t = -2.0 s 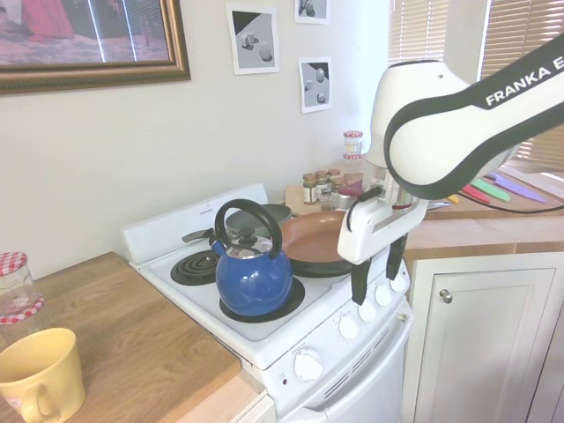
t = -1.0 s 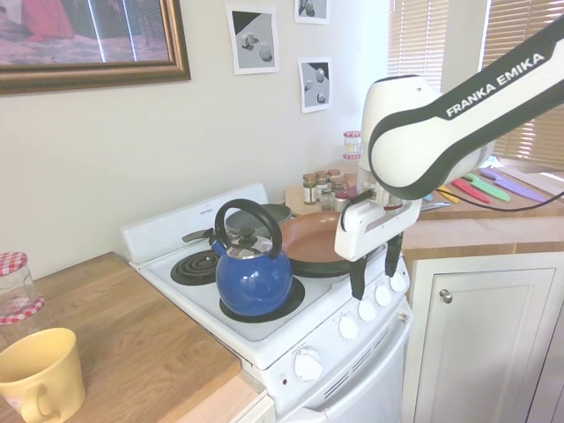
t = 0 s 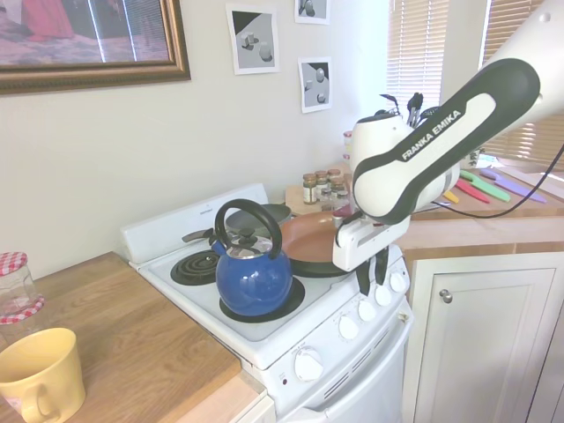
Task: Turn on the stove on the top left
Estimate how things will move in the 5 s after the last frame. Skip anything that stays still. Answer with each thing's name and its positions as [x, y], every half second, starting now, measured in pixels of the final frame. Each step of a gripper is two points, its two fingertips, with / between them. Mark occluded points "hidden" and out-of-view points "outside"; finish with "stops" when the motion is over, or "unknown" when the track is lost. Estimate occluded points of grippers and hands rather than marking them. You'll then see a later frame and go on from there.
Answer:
robot gripper: [366, 294]/[381, 284] [373, 293]/[378, 289] [368, 295]/[374, 292] [371, 300]/[376, 296] [370, 298]/[375, 294] [368, 294]/[374, 291] [368, 298]/[373, 294] [369, 300]/[375, 296] [370, 300]/[376, 296] [372, 303]/[377, 300] [372, 307]/[377, 303]

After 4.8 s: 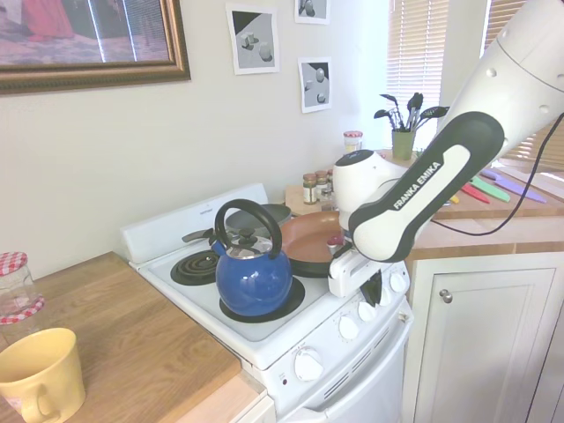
robot gripper: [373, 306]/[378, 302] [370, 311]/[375, 307] [365, 325]/[371, 321] [365, 326]/[371, 323] [363, 321]/[369, 318] [362, 316]/[367, 313] [361, 314]/[366, 311] [362, 319]/[367, 315] [363, 323]/[368, 320] [365, 325]/[370, 322] [364, 318]/[369, 315]

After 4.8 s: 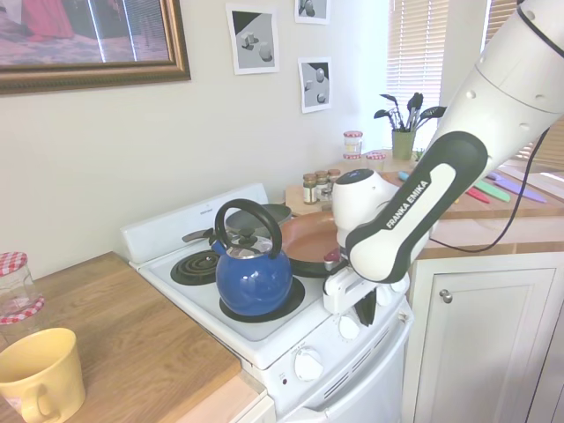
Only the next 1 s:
robot gripper: [367, 326]/[371, 323] [360, 306]/[365, 302] [363, 294]/[374, 288]

